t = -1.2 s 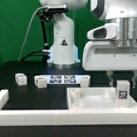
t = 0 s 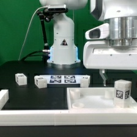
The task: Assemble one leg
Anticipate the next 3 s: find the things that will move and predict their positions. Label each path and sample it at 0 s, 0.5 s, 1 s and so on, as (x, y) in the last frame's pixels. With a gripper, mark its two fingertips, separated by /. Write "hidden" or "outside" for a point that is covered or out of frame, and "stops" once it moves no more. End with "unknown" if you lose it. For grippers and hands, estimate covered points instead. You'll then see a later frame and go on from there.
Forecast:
white table leg with tags: (122, 94) (122, 94) (122, 94) (123, 94) (123, 94) (120, 94) (116, 94)
white square tabletop: (103, 100) (103, 100) (103, 100) (103, 100) (103, 100) (100, 99) (97, 99)
gripper: (111, 86)/(135, 88) (110, 88)/(136, 87) (114, 88)/(134, 86) (117, 88)/(132, 85) (119, 87)/(129, 86) (116, 87)/(128, 88) (109, 86)/(121, 88)

